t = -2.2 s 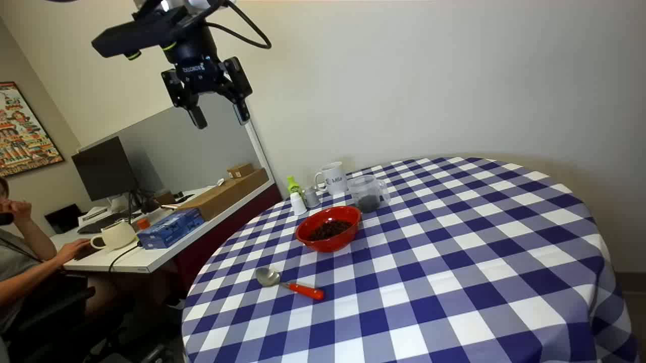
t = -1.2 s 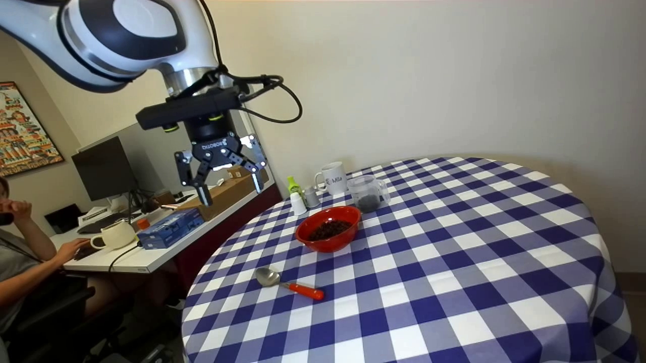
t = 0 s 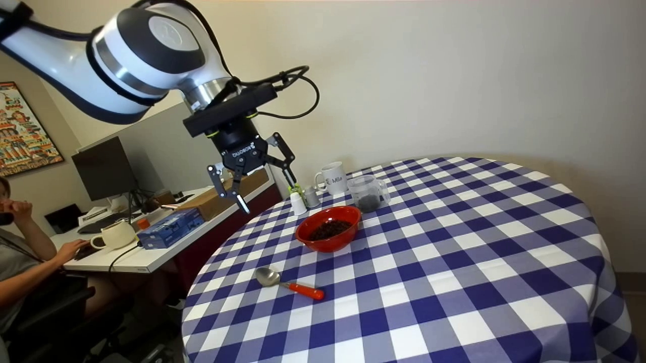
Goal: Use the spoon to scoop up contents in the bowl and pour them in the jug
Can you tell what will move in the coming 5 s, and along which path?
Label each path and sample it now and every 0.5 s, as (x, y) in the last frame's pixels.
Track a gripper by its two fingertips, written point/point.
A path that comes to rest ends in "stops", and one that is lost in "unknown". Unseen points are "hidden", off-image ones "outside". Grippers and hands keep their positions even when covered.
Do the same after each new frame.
gripper: (292, 187)/(252, 211) (313, 204)/(273, 230) (319, 242)/(280, 269) (329, 261)/(297, 289) (332, 264)/(303, 291) (317, 273)/(301, 286) (300, 279)/(299, 280) (300, 278)/(290, 287) (320, 263)/(290, 287) (320, 277)/(286, 303) (325, 286)/(312, 297)

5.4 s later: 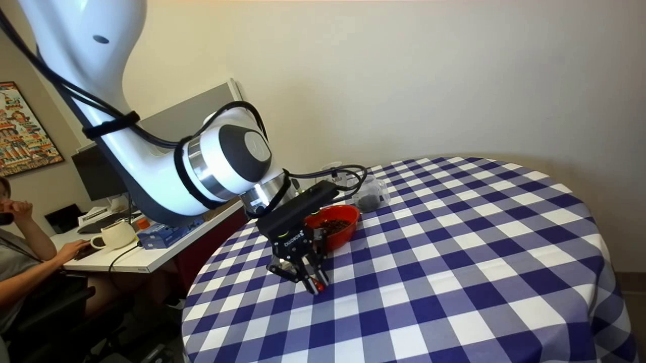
metal spoon with red handle: (299, 275) (288, 255) (271, 222) (291, 188) (309, 186) (327, 192) (344, 198) (346, 206) (345, 213) (343, 219) (341, 227)
gripper: (324, 285)/(316, 292) (316, 268)/(310, 274) (286, 233)/(280, 238) (308, 193)/(303, 198) (353, 173)/(349, 179) (359, 169)/(358, 175) (361, 170)/(362, 176) (361, 178)/(362, 184) (358, 189)/(359, 195) (365, 208)/(364, 215) (369, 223)/(367, 230)

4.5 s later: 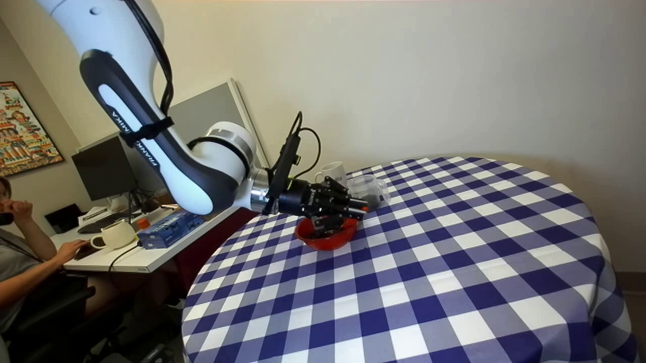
metal spoon with red handle: (343, 219) (341, 227) (336, 231) (325, 236) (320, 239) (322, 237) (323, 234) (324, 229) (333, 206) (344, 175) (359, 167)
red bowl with dark contents: (328, 228) (324, 231) (322, 232) (312, 235) stops
gripper: (364, 206)/(364, 213) (369, 222)/(367, 230) (366, 226)/(363, 234) (351, 231)/(347, 238) (346, 230)/(341, 236) (348, 224)/(343, 230) (349, 219)/(344, 225) (350, 218)/(345, 223) (361, 191)/(355, 196) (369, 159)/(364, 164) (383, 151)/(378, 155)

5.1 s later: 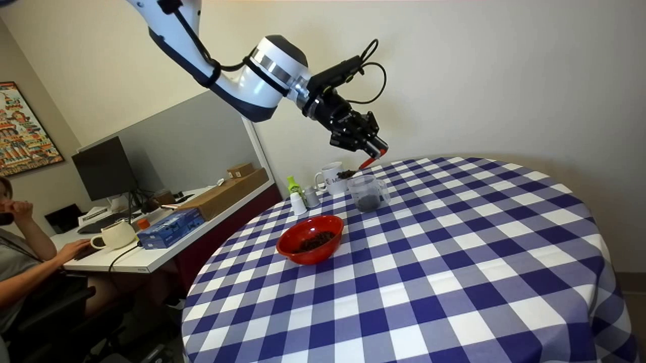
metal spoon with red handle: (362, 165) (366, 164) (370, 162) (374, 160) (377, 159) (377, 157) (372, 154) (368, 151) (369, 156) (361, 190) (347, 239)
gripper: (386, 151)/(381, 155) (398, 151)/(393, 155) (392, 152)/(388, 156) (397, 141)/(394, 145) (402, 141)/(399, 146) (399, 138)/(396, 144) (397, 133)/(395, 140) (386, 133)/(385, 140) (390, 156)/(385, 165) (363, 211)/(354, 218) (332, 275)/(325, 275)

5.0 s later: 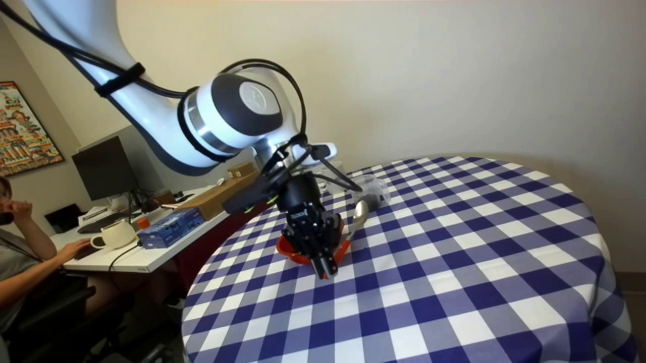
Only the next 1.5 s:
metal spoon with red handle: (347, 239) (354, 248) (361, 257) (366, 264)
gripper: (332, 275)/(325, 275) (357, 307)/(349, 304) (349, 300)/(330, 294) (350, 258)/(309, 256)

